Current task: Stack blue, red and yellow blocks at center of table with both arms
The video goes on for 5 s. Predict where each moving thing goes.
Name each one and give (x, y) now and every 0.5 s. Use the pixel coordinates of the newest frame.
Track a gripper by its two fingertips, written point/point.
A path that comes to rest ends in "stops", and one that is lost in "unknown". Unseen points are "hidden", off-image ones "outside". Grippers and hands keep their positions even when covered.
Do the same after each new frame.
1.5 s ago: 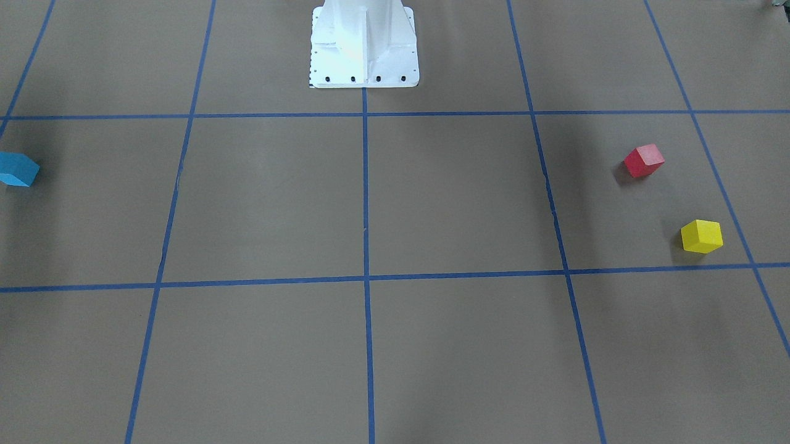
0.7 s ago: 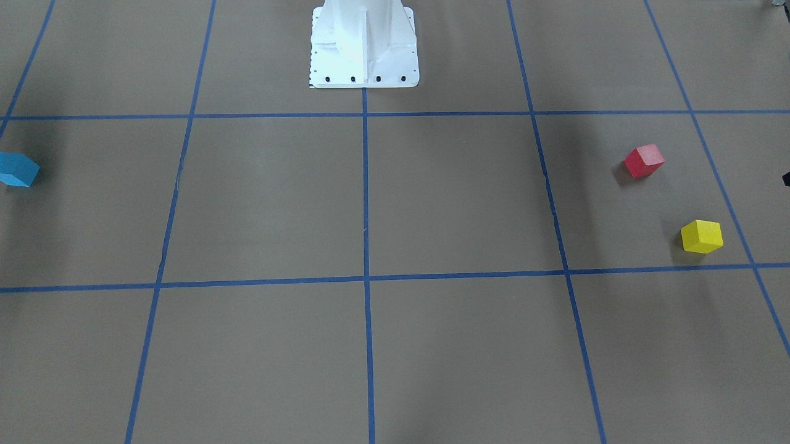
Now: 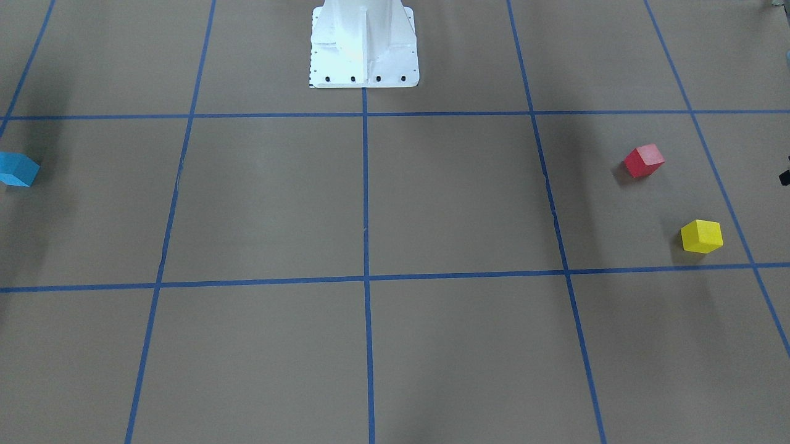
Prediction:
blue block: (17, 170) (17, 170) (17, 170) (17, 170) (17, 170) (19, 171) (21, 171) (23, 171) (114, 186) (220, 204) (327, 221)
robot's right gripper: outside outside (9, 166)/outside (22, 166)/outside (29, 168)/outside (31, 171)/outside (30, 171)/outside (35, 172)/(11, 172) (88, 188)/(61, 189) (238, 194)/(210, 195) (347, 217)/(322, 217)

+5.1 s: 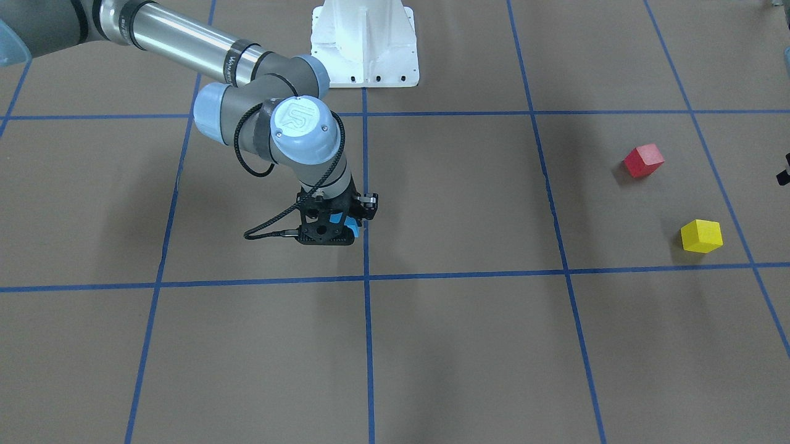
blue block: (346, 224) (353, 224) (361, 223) stops
robot's left gripper: outside/(782, 181) outside/(782, 181) outside/(782, 181) outside/(782, 181) outside/(782, 181) outside/(776, 182) (753, 191)/(713, 192) (680, 166)/(648, 175) (666, 149)/(634, 160) (659, 149)/(627, 159) (657, 153)/(625, 163)
robot's right gripper: (355, 220)/(331, 220) (369, 225)/(345, 224) (372, 223)/(348, 222) (373, 221)/(349, 221) (377, 221)/(350, 221) (385, 219)/(343, 219) (348, 206)/(303, 207) (316, 208)/(270, 207) (310, 209)/(264, 208) stops

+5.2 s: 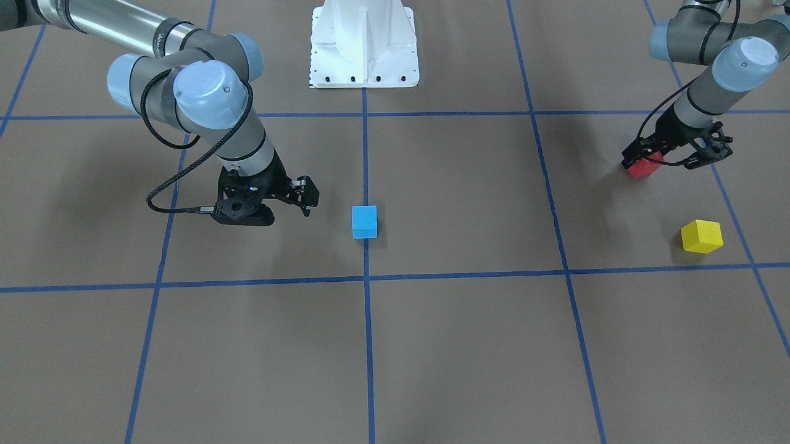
red block: (643, 160) (643, 160) (596, 168) (521, 181) (446, 199) (375, 223) (365, 219) (364, 216) stops
robot's left gripper: (656, 157)/(625, 166) (652, 160)/(627, 167) (632, 161)/(613, 165) (555, 178)/(532, 180) (444, 209)/(417, 206) (392, 233)/(364, 229) (378, 224)/(352, 221) (379, 222)/(352, 222) (377, 219)/(351, 219) stops
robot's right gripper: (305, 212)/(261, 210) (306, 211)/(261, 210) (303, 209)/(258, 208) (245, 216)/(198, 217) (159, 225)/(110, 225) (104, 223)/(54, 220) (95, 220)/(46, 217) stops

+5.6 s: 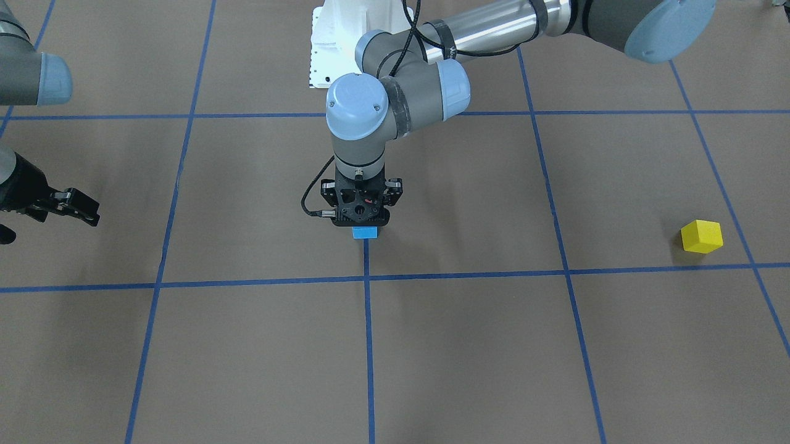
robot's left gripper: (376, 214)/(350, 214) (375, 214)/(350, 214) (375, 214)/(350, 214) (375, 215)/(350, 215) (375, 215)/(350, 215) (376, 216)/(350, 216) (376, 217)/(351, 217) (378, 218)/(350, 218) (385, 215)/(341, 215) (409, 204)/(361, 202) (574, 230)/(524, 221)

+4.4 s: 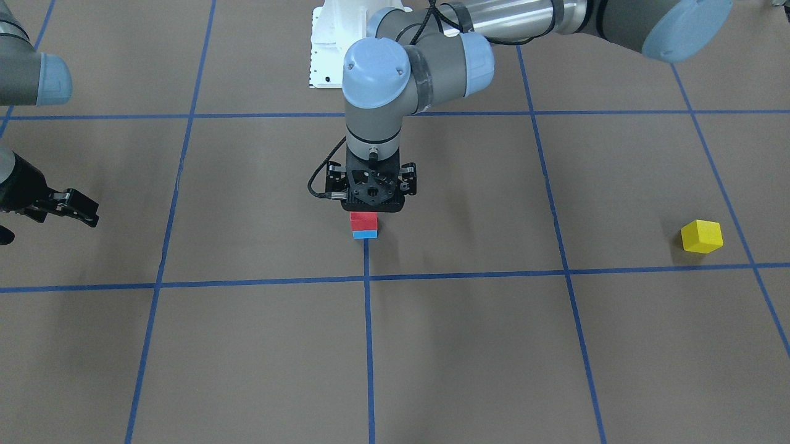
yellow block: (701, 236) (701, 236) (701, 236) (701, 236) (701, 236) (701, 236) (693, 237) (683, 240) (673, 242) (563, 224) (430, 201)
robot's left gripper: (395, 205)/(348, 204) (538, 222)/(488, 214) (697, 251)/(648, 238) (747, 244)/(702, 233) (744, 240)/(700, 234) (739, 240)/(696, 236) (730, 240)/(688, 236) (718, 242)/(679, 238) (693, 246)/(669, 243) (577, 239)/(552, 238) (436, 201)/(408, 201)
robot's right gripper: (94, 221)/(45, 218) (92, 222)/(43, 218) (93, 222)/(44, 218) (94, 222)/(45, 219) (94, 222)/(45, 219) (94, 222)/(45, 219) (94, 222)/(45, 219) (94, 221)/(45, 218) (94, 220)/(45, 217) (86, 222)/(36, 219) (72, 222)/(23, 217)

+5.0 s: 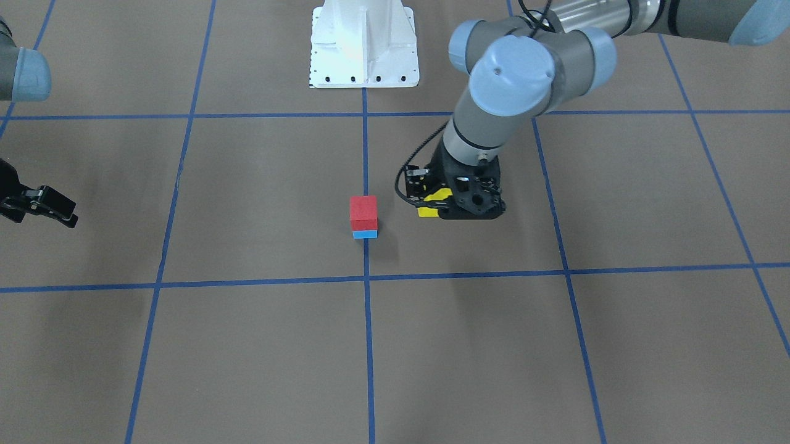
yellow block: (433, 201) (396, 198) (362, 196) (362, 199) stops
robot's left gripper: (445, 204)/(417, 204) (377, 196)/(349, 197) (372, 200)/(344, 202) (373, 205)/(346, 207) stops

